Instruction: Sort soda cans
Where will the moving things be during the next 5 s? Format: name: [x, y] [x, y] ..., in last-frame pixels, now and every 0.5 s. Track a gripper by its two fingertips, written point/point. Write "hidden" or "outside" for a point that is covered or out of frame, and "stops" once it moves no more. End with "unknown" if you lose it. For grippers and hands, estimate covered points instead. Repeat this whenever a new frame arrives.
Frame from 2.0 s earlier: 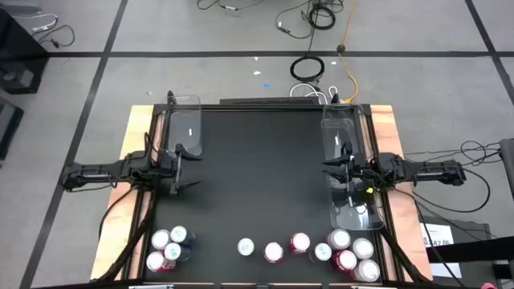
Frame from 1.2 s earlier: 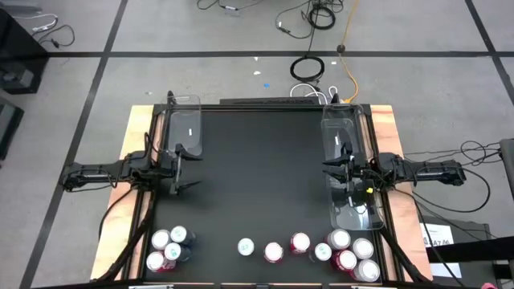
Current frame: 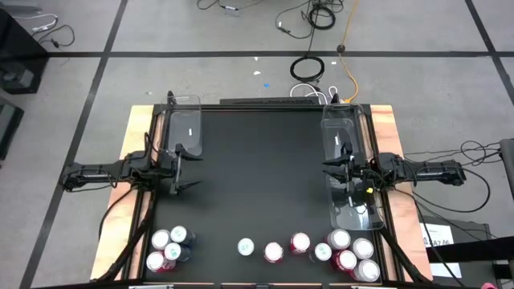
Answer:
left gripper: [202, 159]/[201, 181] [203, 159]/[201, 181] [203, 159]/[201, 181] [203, 159]/[202, 181] [200, 149]/[203, 168] [200, 149]/[202, 167] [197, 143]/[201, 158] [190, 130]/[194, 141] [192, 124]/[196, 133] [194, 118]/[199, 124] [195, 115]/[201, 118]

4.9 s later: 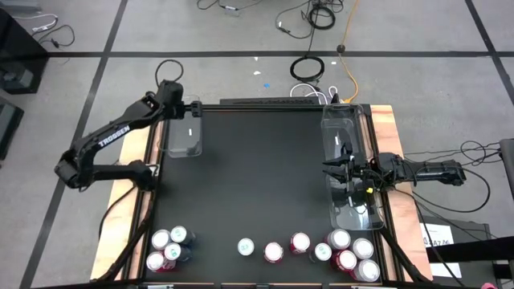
clear plastic bin: [184, 127] [184, 127] [184, 127] [186, 130] [190, 137] [201, 161] [211, 173] [210, 174] stops
left gripper: [195, 114]/[201, 117] [197, 120]/[201, 122] [198, 125]/[201, 126] [201, 131]/[203, 132] [206, 137]/[208, 138] [219, 162]/[222, 163] [230, 176]/[233, 177] [230, 177]/[232, 178] [230, 178]/[232, 179] [228, 180]/[233, 180] [225, 176]/[232, 178]

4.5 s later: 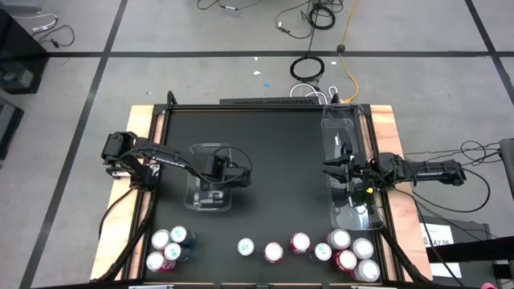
clear plastic bin: [344, 135] [344, 135] [344, 135] [344, 135] [344, 135] [344, 135] [344, 135] [344, 135] [343, 136] [323, 141] [299, 149]
left gripper: [228, 180]/[233, 180] [225, 176]/[232, 178] [226, 175]/[233, 180] [226, 177]/[234, 185] [214, 193]/[223, 193] [210, 197]/[220, 197] [221, 174]/[222, 181] [210, 166]/[209, 175] [206, 164]/[206, 173] [205, 161]/[204, 170] [202, 158]/[202, 167]
right gripper: [322, 163]/[322, 171] [322, 163]/[322, 171] [322, 163]/[322, 171] [322, 163]/[322, 171] [323, 160]/[324, 168] [320, 139]/[319, 144] [320, 126]/[313, 131] [324, 128]/[315, 132] [325, 133]/[320, 135] [304, 140]/[301, 142] [279, 149]/[276, 150]

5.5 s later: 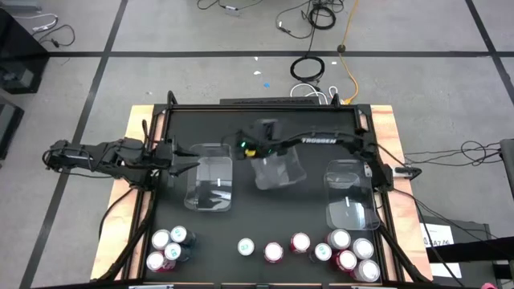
clear plastic bin: [275, 156] [271, 171] [268, 174] [266, 174] stops
clear plastic bin: [351, 195] [351, 195] [351, 195] [351, 195] [351, 195] [351, 195] [351, 195] [351, 195] [348, 192] [333, 179] [317, 165]
right gripper: [253, 157]/[251, 158] [249, 170]/[246, 172] [247, 173]/[244, 174] [247, 170]/[242, 172] [248, 165]/[241, 169] [259, 168]/[253, 174] [292, 182]/[286, 188] [323, 190]/[316, 195] [326, 194]/[319, 198] [311, 180]/[307, 183] [297, 167]/[295, 169]

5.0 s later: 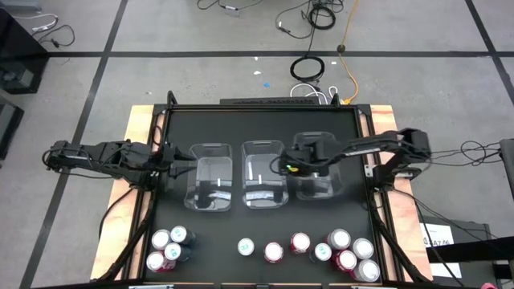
clear plastic bin: [317, 165] [311, 168] [305, 170] stops
left gripper: [198, 159]/[198, 168] [197, 159]/[197, 167] [197, 158]/[197, 167] [197, 158]/[197, 167] [197, 158]/[197, 167] [198, 158]/[198, 167] [200, 158]/[200, 166] [204, 160]/[204, 168] [214, 167]/[214, 175] stops
right gripper: [297, 167]/[295, 169] [291, 169]/[289, 171] [285, 171]/[282, 173] [284, 172]/[281, 173] [285, 169]/[278, 172] [286, 173]/[278, 178] [288, 183]/[282, 189] [292, 193]/[288, 200] [306, 200]/[304, 208] [308, 201]/[309, 210] [300, 201]/[302, 210]

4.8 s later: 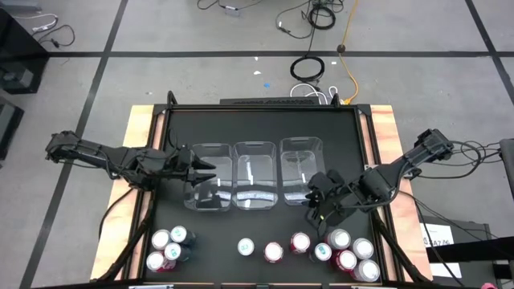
left gripper: [216, 167]/[216, 175] [216, 167]/[216, 175] [217, 167]/[217, 175] [216, 170]/[215, 178] [214, 174]/[213, 183] [213, 177]/[212, 185] stops
right gripper: [304, 201]/[306, 210] [294, 201]/[297, 211] [285, 201]/[288, 211] [281, 200]/[282, 210] [277, 199]/[277, 208] [275, 198]/[273, 206] [275, 198]/[271, 210] [259, 214]/[255, 229] [245, 230]/[246, 247] [239, 242]/[247, 258] [239, 246]/[247, 258]

